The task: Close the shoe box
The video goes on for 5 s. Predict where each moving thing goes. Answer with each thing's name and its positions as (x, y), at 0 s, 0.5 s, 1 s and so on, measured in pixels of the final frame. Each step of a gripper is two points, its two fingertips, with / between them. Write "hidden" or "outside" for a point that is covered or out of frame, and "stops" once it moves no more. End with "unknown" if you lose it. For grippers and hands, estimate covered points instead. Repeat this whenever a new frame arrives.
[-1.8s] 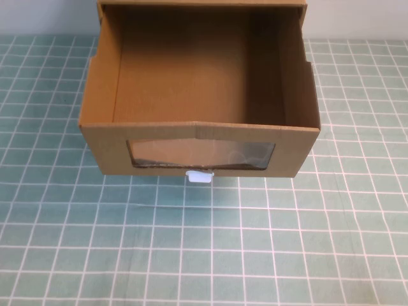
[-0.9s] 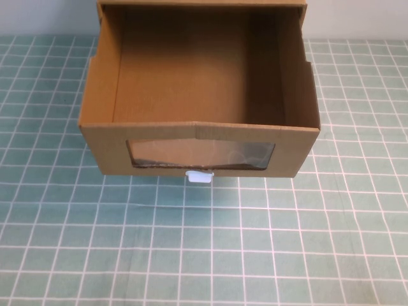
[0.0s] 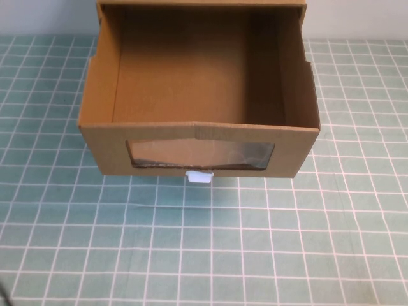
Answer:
brown cardboard shoe box drawer: (200, 93) (200, 93) (200, 93) (200, 94) (200, 94) (200, 94) (200, 94) (200, 91) (202, 74) (204, 67) (203, 54)
left gripper: outside (33, 59)/(33, 69) outside outside (117, 0)/(124, 1) (118, 0)/(124, 1) (118, 0)/(124, 1) (131, 0)/(136, 2) (151, 0)/(152, 3) (151, 0)/(152, 2) (127, 0)/(132, 1)
right gripper: outside outside outside outside outside outside (266, 176)/(266, 165) (204, 142)/(199, 129) (209, 100)/(206, 88) (218, 82)/(216, 69) (213, 66)/(212, 54)

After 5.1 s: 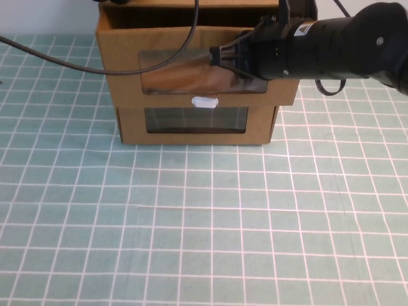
brown cardboard shoe box drawer: (203, 51) (203, 52) (203, 47) (203, 44) (202, 40) stops
left gripper: (121, 0)/(127, 1) (147, 0)/(149, 3) (151, 0)/(152, 2) (151, 0)/(152, 2) outside outside (17, 105)/(29, 112) (7, 197)/(15, 203) outside outside outside
right gripper: (212, 62)/(211, 50) (206, 53)/(206, 41) (202, 47)/(202, 34) (189, 48)/(188, 37) (194, 26)/(194, 14) (309, 94)/(309, 81) outside outside outside outside outside

